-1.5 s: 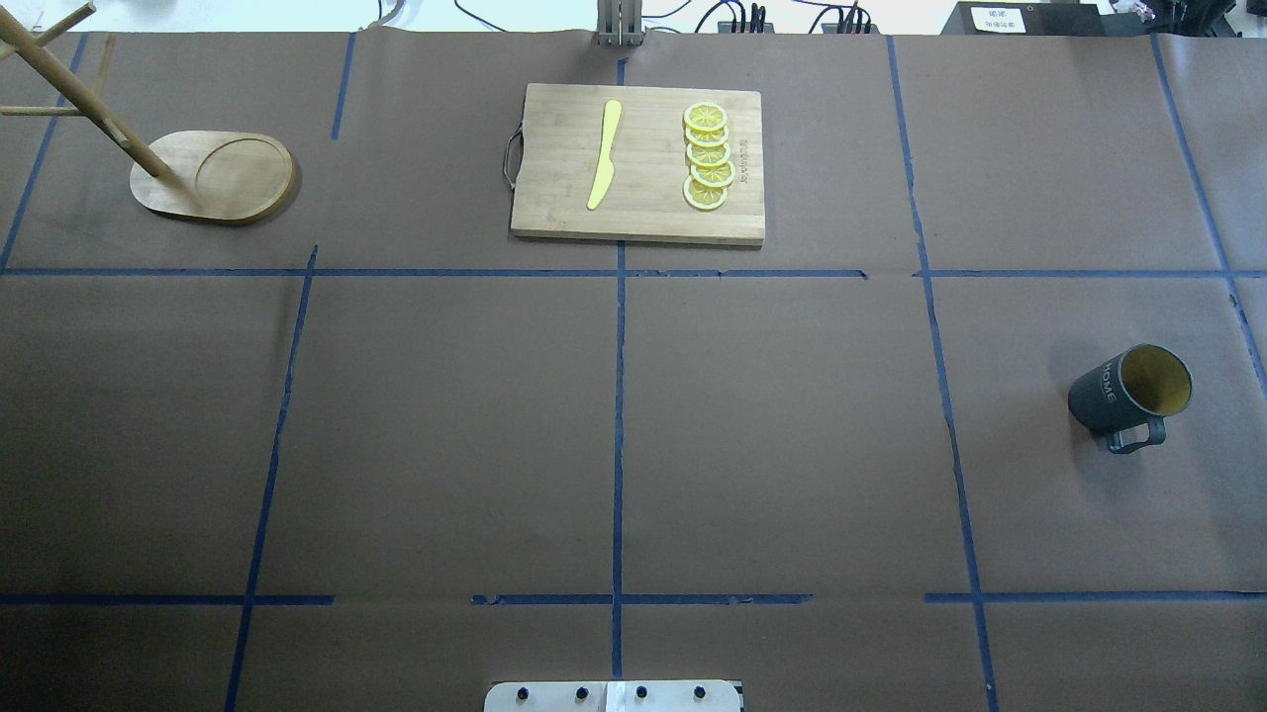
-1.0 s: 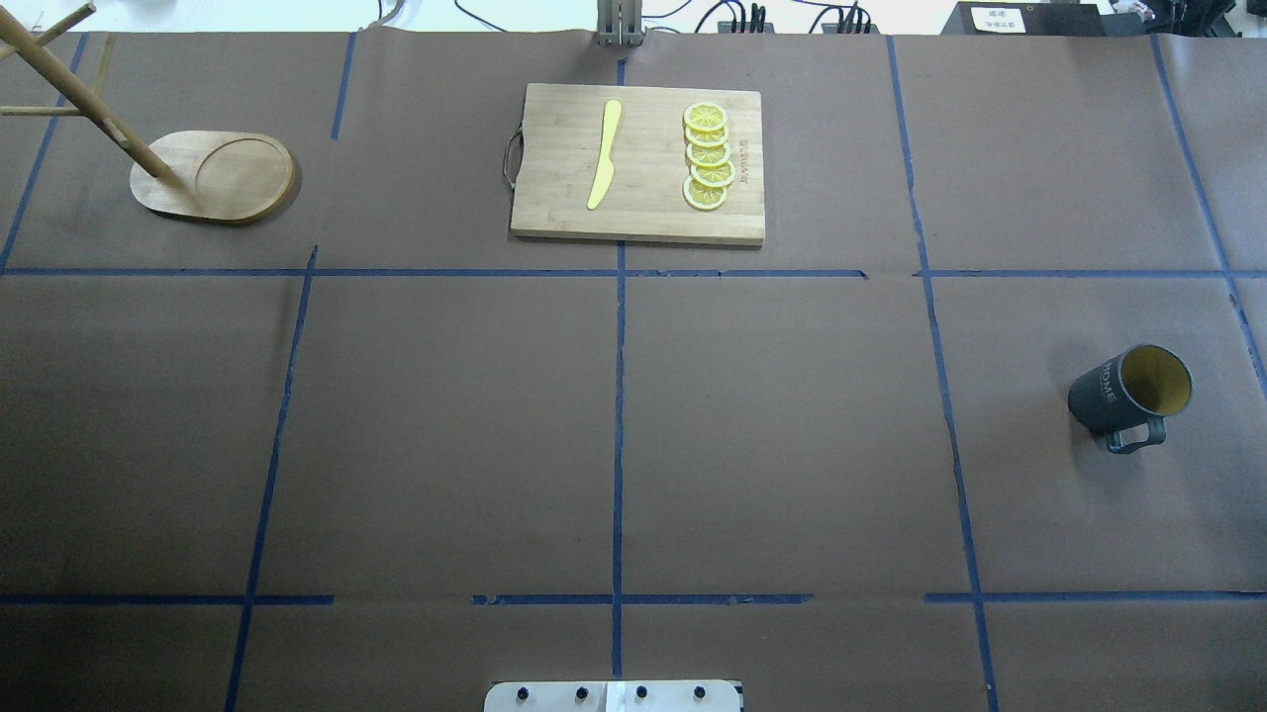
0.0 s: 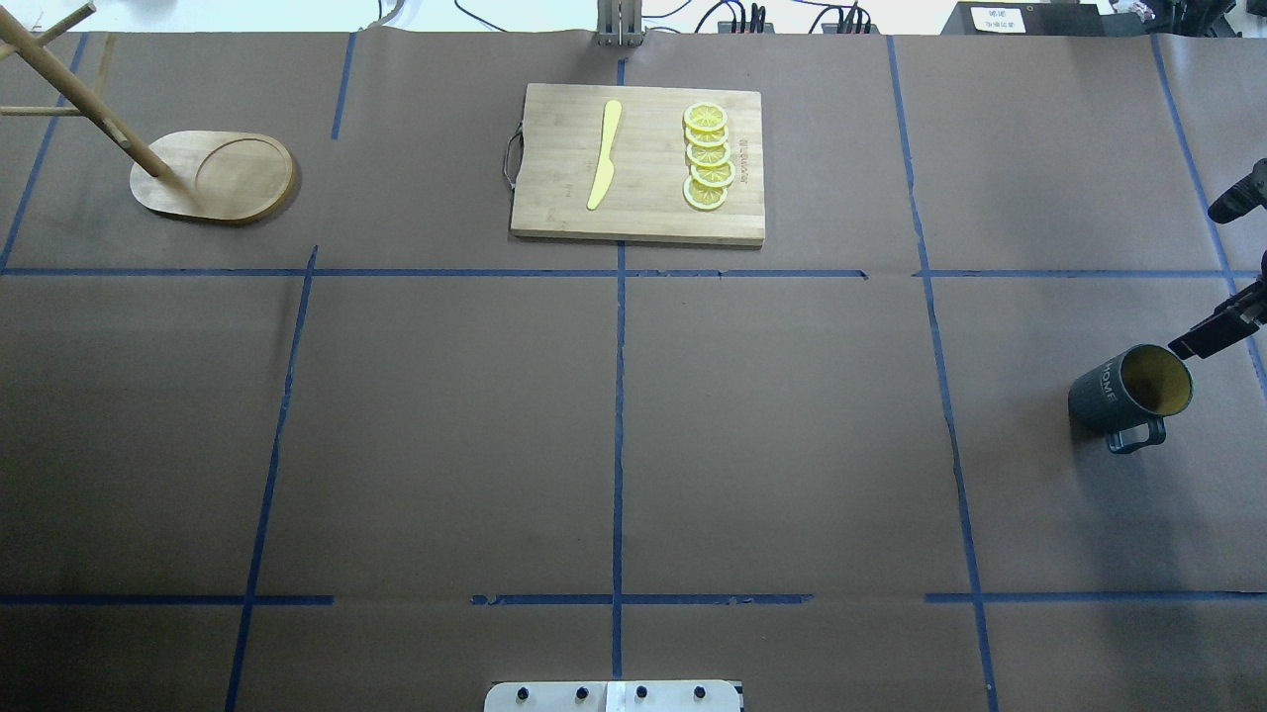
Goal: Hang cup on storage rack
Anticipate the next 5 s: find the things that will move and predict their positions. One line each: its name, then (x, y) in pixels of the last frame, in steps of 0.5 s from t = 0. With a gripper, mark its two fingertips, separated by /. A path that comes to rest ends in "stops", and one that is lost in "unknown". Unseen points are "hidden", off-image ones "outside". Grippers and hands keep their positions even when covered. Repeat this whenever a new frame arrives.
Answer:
dark teal mug: (1128, 396) (1128, 396) (1128, 396) (1106, 384) (1059, 358) (1012, 333) (904, 343) (765, 370) (626, 397) stops
robot's right gripper: (1113, 397)/(1157, 362) (1104, 413)/(1146, 378) (1079, 436)/(1121, 403) (1082, 435)/(1102, 419) (1087, 422)/(1089, 420) (1028, 379)/(1032, 379) (854, 390)/(858, 391) (673, 412)/(676, 414) (620, 442)/(623, 443) (612, 437)/(636, 447) (587, 384)/(658, 414)

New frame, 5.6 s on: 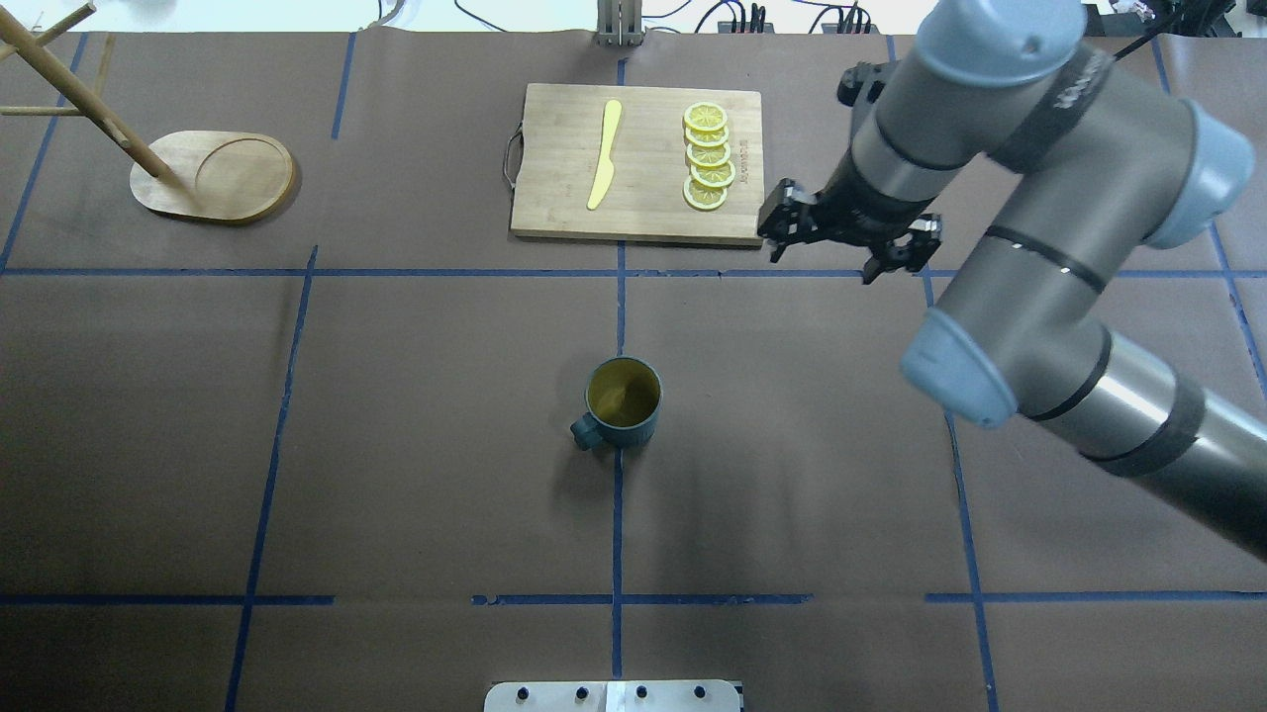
dark teal mug: (620, 403) (620, 403) (620, 403) (620, 403) (620, 403) (620, 403) (623, 403) (633, 403) (642, 403) (651, 390) (648, 339)
robot's left gripper: outside outside outside outside (142, 249)/(166, 301) (369, 324)/(406, 380) (517, 433)/(558, 491) (558, 440)/(601, 496) (578, 439)/(609, 478) (598, 443)/(608, 455) (608, 399)/(622, 404)
robot's right gripper: (759, 295)/(835, 316) (987, 262)/(1058, 265) (1199, 324)/(1264, 312) outside outside stops

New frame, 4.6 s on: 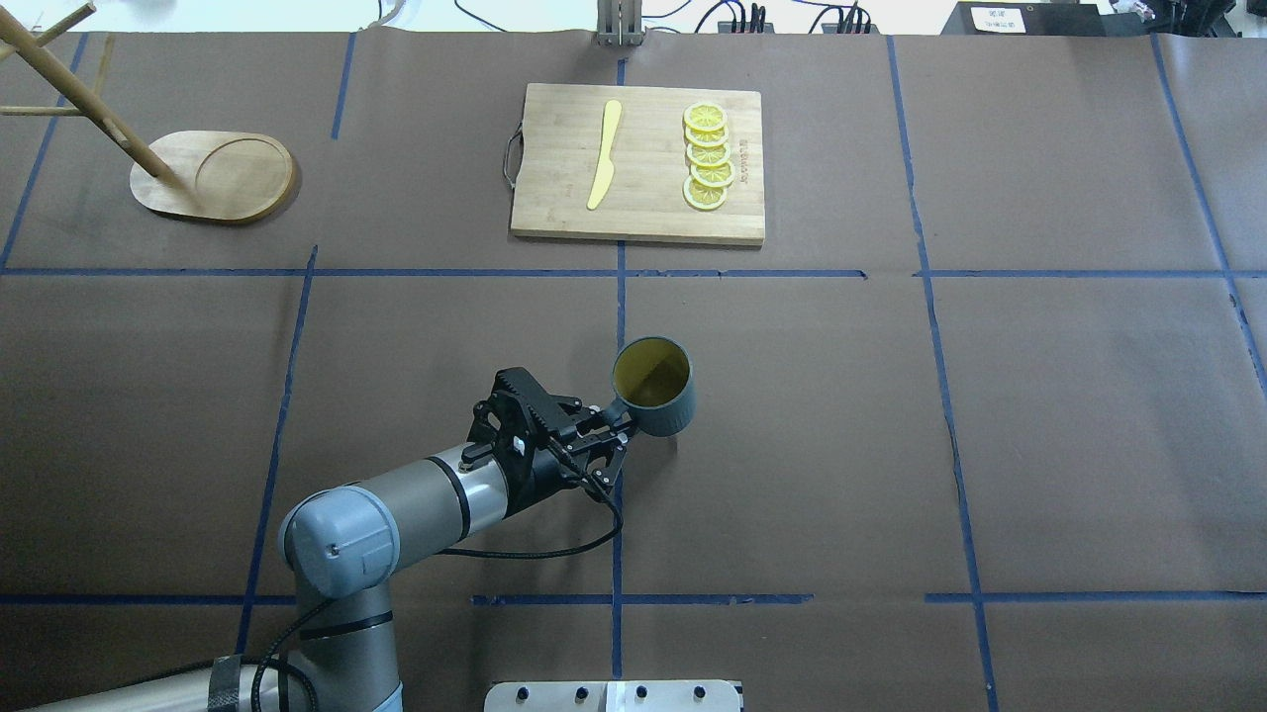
dark teal mug: (653, 386) (631, 308) (527, 152) (405, 22) (211, 2) (131, 3) (102, 7) (91, 18) (88, 27) (91, 34) (97, 41)
robot's left gripper: (602, 437)/(613, 449) (603, 369)/(616, 369) (541, 205)/(544, 190) (403, 56)/(395, 34) (238, 4)/outside outside (132, 13)/outside (107, 43)/(90, 25) (98, 64)/(81, 46) (106, 70)/(89, 53) (112, 81)/(96, 64)

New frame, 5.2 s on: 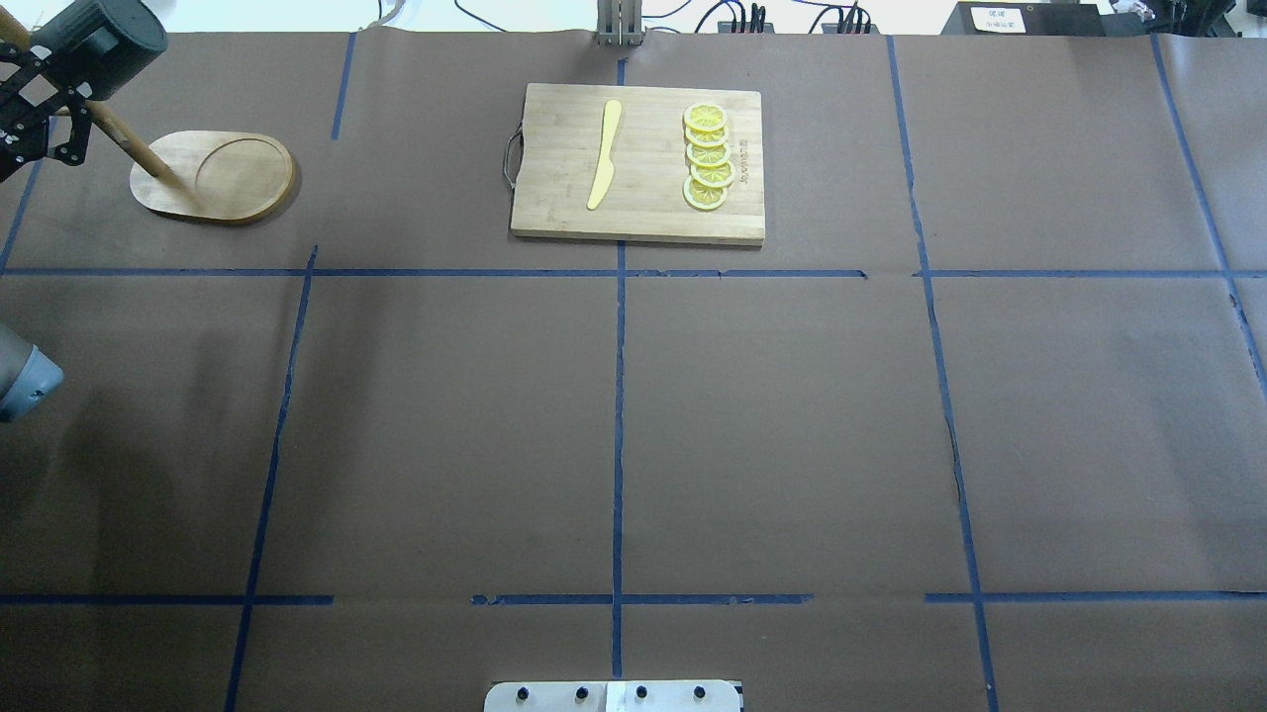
robot's left gripper: (113, 85)/(97, 68) (111, 88)/(96, 71) (115, 97)/(84, 65) (108, 123)/(33, 49) (37, 146)/outside (49, 214)/outside (44, 255)/(54, 247) outside/(32, 242) outside outside outside

